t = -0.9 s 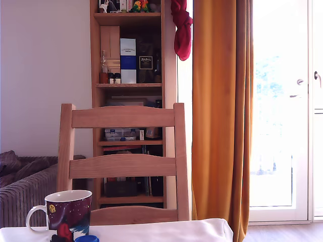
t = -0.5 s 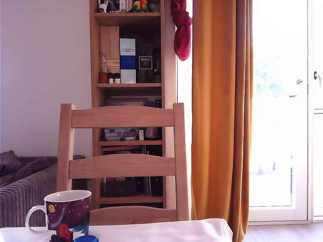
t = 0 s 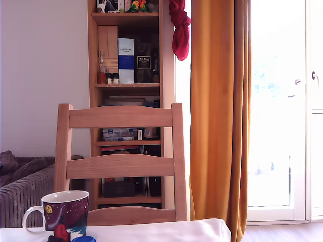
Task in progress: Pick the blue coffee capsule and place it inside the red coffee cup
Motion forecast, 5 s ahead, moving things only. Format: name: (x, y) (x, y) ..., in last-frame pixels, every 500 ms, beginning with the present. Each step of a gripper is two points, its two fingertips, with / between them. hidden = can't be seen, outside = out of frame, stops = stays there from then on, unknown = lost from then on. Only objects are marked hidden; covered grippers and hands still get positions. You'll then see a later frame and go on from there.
blue coffee capsule: (84, 241) (84, 241) (84, 241) (84, 241) (84, 241) (84, 241) (84, 241) (84, 241) (99, 225) (98, 189) hidden
gripper: outside (11, 135)/(18, 129) (31, 162)/(56, 153) (66, 213)/(100, 207) (69, 240)/(106, 237) outside outside outside (92, 237)/(110, 234) (94, 195)/(110, 191) (70, 172)/(85, 169)

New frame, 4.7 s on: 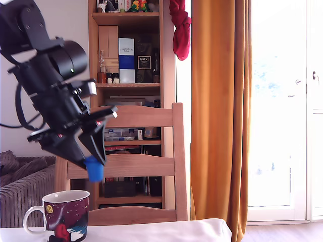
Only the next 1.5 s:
gripper: (90, 170)/(105, 165) (60, 175)/(75, 172) (54, 177)/(74, 173) (51, 177)/(69, 175)

